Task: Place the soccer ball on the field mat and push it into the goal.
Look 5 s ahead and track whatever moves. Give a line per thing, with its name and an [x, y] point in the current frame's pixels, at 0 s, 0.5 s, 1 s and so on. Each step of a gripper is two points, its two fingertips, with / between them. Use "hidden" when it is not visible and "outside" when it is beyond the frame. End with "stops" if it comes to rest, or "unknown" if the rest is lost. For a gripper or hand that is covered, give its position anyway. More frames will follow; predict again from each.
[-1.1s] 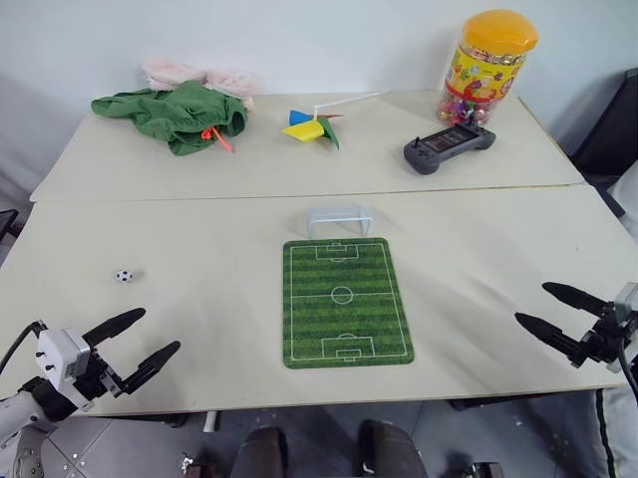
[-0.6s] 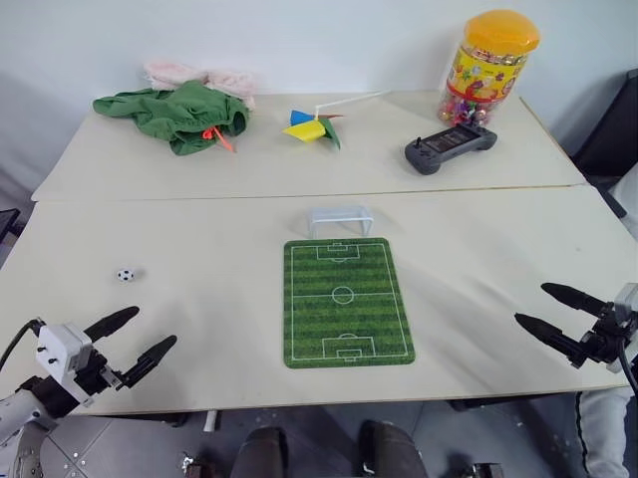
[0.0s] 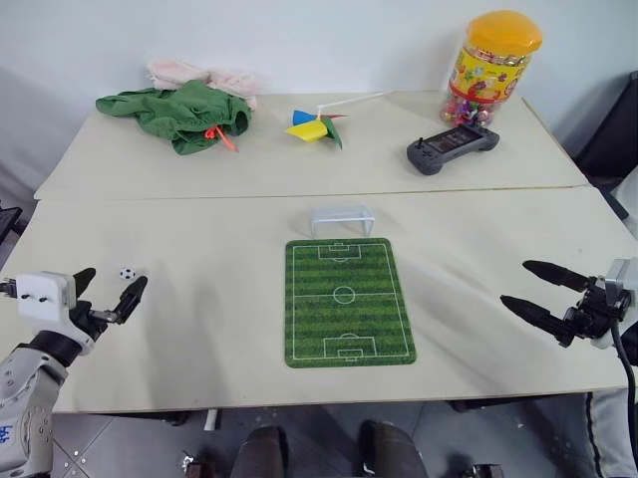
small black-and-white soccer ball: [125, 275] [125, 275] [131, 278] [255, 295] [298, 314] [330, 330] [356, 343] [358, 343] [360, 344] [360, 344] [363, 326]
left gripper: [95, 270]/[146, 278] [111, 269]/[157, 272] [136, 269]/[152, 272] [268, 283]/[277, 295] [312, 304]/[319, 319] [344, 320]/[351, 338] [371, 335]/[376, 354] [370, 316]/[380, 352] [369, 307]/[382, 353] [370, 340]/[377, 359] [372, 339]/[375, 345]
right gripper: [522, 264]/[500, 298] [521, 270]/[499, 305] [527, 270]/[505, 304] [533, 280]/[513, 318] [532, 295]/[515, 341] [527, 315]/[514, 365] [523, 330]/[513, 384] [526, 324]/[513, 376] [527, 319]/[513, 369] stops

